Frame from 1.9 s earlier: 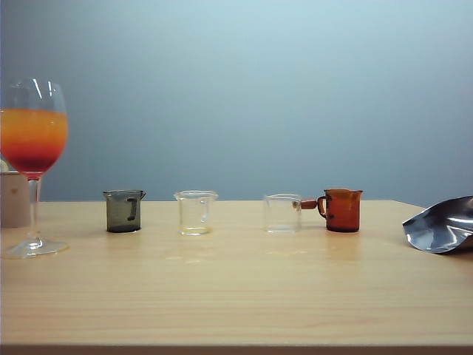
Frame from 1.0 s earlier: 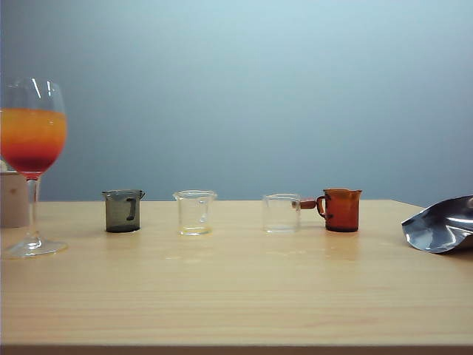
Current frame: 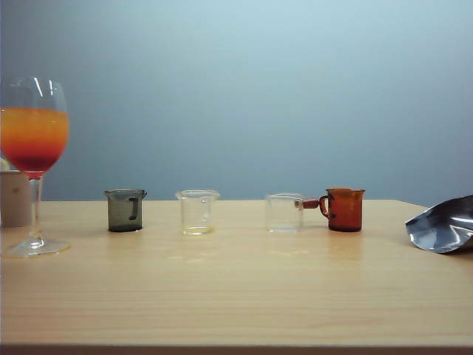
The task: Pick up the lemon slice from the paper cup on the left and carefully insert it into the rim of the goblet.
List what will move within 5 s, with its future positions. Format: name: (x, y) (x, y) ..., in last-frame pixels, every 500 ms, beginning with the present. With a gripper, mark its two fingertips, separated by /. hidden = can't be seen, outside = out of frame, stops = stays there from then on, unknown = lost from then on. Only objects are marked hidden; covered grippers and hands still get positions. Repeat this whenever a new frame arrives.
lemon slice: (1, 169) (1, 169) (1, 169) (1, 169) (0, 169) hidden (19, 72) (15, 28) (12, 46) (2, 49) (5, 56)
robot's left gripper: outside outside outside outside outside outside (9, 91)/(11, 91) (9, 18)/(11, 17) (10, 41)/(11, 40) outside (2, 39)/(3, 39)
robot's right gripper: outside (270, 11)/(270, 11) (262, 32)/(262, 32) (259, 45)/(259, 45) (259, 48)/(259, 48) (259, 48)/(259, 48) (253, 33)/(253, 33) outside outside outside outside

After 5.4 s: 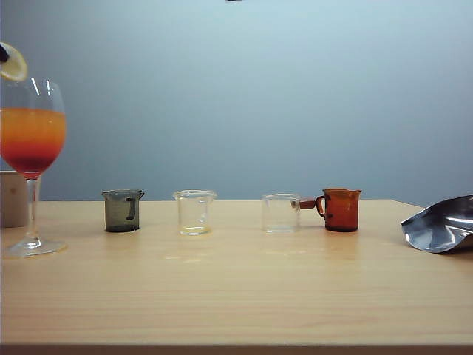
lemon slice: (9, 61) (8, 73) stops
robot's left gripper: (7, 56)/(9, 56) (7, 67)/(8, 67) (5, 68)/(7, 68) (9, 70)/(10, 70) (4, 73)/(15, 68) outside/(16, 56) outside outside outside outside outside
robot's right gripper: outside outside outside outside outside (219, 1)/(219, 1) outside outside outside outside outside

